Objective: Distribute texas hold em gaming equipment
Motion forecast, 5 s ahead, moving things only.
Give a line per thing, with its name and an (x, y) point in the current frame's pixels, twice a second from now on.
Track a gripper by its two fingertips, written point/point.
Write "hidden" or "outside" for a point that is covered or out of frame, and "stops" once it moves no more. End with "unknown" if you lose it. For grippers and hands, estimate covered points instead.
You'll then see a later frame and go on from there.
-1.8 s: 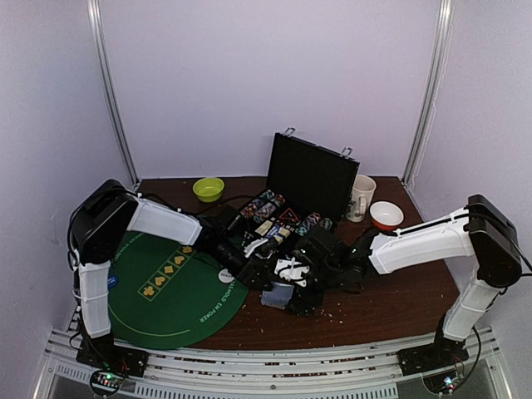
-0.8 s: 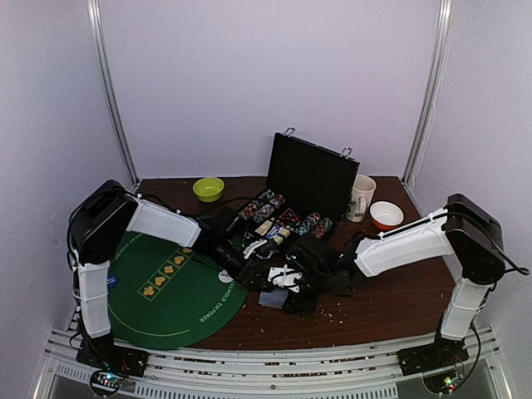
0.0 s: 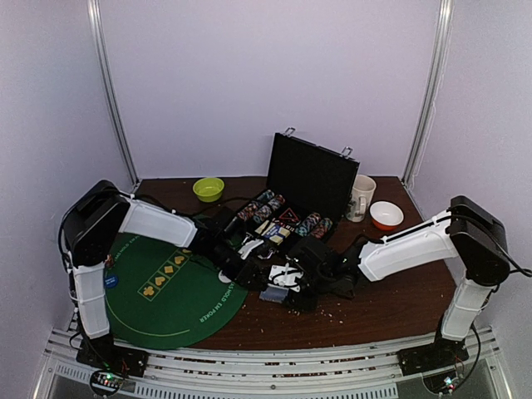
blue-backed playing card: (277, 293) (277, 292) (278, 291) (276, 291) (274, 291) (272, 287) (263, 273) (217, 237) (167, 221) (152, 227) (151, 231)
left gripper: (265, 290)/(270, 282) (270, 289)/(275, 281) (271, 290)/(275, 283) (268, 289)/(271, 285) (264, 287)/(266, 285) (261, 282)/(263, 279) (251, 269)/(253, 266) (207, 235)/(208, 232) (157, 222)/(157, 220) (143, 228)/(144, 226) (143, 232)/(144, 230)

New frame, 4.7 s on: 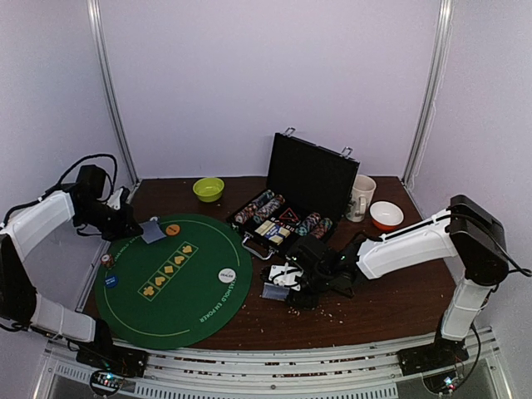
blue-backed playing card: (151, 231) (153, 230) (180, 221) (196, 218) (198, 219) (198, 219) (198, 219) (198, 219) (198, 219) (198, 219) hidden
blue-backed playing card: (278, 289) (278, 289) (278, 289) (278, 289) (278, 289) (278, 289) (279, 289) (279, 289) (278, 288) (274, 287) (232, 280)
left gripper: (142, 233)/(143, 230) (145, 231)/(145, 229) (172, 223)/(173, 221) (184, 220)/(188, 214) (205, 211)/(211, 201) (247, 261)/(252, 252) (270, 287)/(274, 280) (269, 287)/(273, 283) (267, 287)/(269, 285) (262, 286)/(263, 283) (220, 280)/(221, 277)

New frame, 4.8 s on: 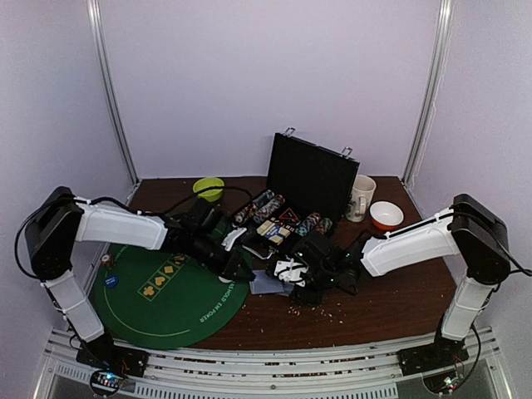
blue-backed playing card: (266, 282) (176, 278) (135, 288) (125, 263) (118, 233) (112, 247) (114, 273) (109, 288) (105, 290) (104, 296) (104, 296)
left gripper: (253, 279)/(254, 277) (166, 280)/(167, 277) (127, 291)/(128, 288) (117, 265)/(119, 262) (111, 234)/(113, 232) (105, 248)/(107, 246) (106, 273)/(107, 270) (98, 288)/(101, 285) (89, 288)/(101, 284) (104, 250)/(122, 244) (199, 237)/(210, 233)

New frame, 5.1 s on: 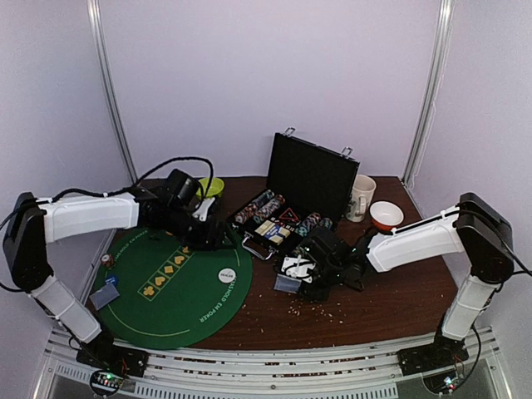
blue-backed playing card: (289, 283) (289, 284) (288, 285) (287, 284) (286, 283) (284, 280) (273, 265) (273, 271) (237, 241) (202, 212) (203, 215)
left gripper: (228, 249)/(236, 244) (260, 269)/(266, 263) (279, 281)/(283, 276) (275, 282)/(278, 278) (271, 283)/(274, 281) (269, 278)/(270, 275) (259, 263)/(261, 260) (257, 270)/(259, 267) (223, 243)/(224, 240) (192, 216)/(192, 214) (193, 219)/(195, 216)

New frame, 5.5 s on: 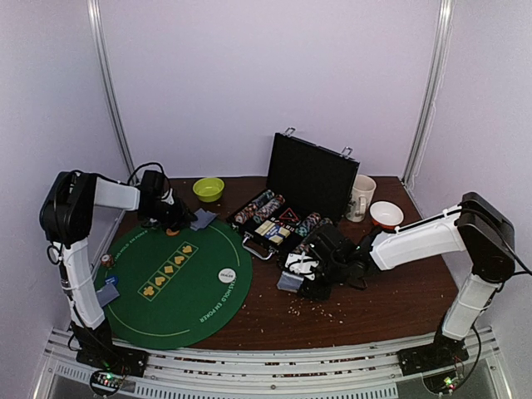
blue-backed playing card: (292, 282) (292, 282) (292, 282) (292, 283) (291, 283) (287, 281) (280, 277) (224, 262) (147, 263) (113, 274) (103, 277)
left gripper: (194, 222)/(197, 218) (236, 244)/(242, 238) (272, 268)/(279, 260) (283, 284)/(287, 278) (287, 281)/(290, 278) (280, 281)/(282, 278) (270, 275)/(272, 272) (212, 261)/(214, 258) (137, 262)/(139, 259) (104, 273)/(106, 270) (94, 275)/(96, 272)

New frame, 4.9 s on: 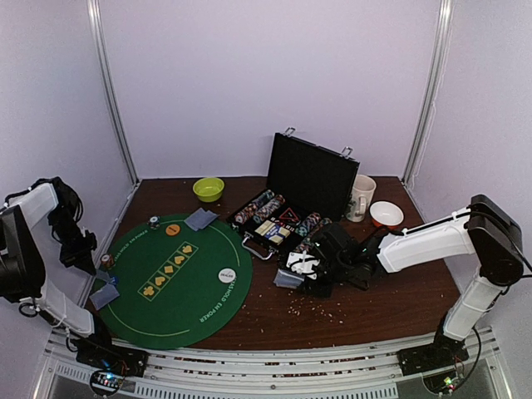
blue-backed playing card: (102, 276) (105, 280) (106, 283) (104, 291) stops
left gripper: (94, 274)/(96, 272) (95, 277)/(96, 274) (96, 278)/(97, 276) (85, 282)/(105, 273) (148, 275)/(164, 266) (214, 268)/(225, 259) (265, 268)/(273, 261) (281, 279)/(287, 273) (278, 278)/(283, 274) (274, 277)/(277, 274) (274, 274)/(277, 272)

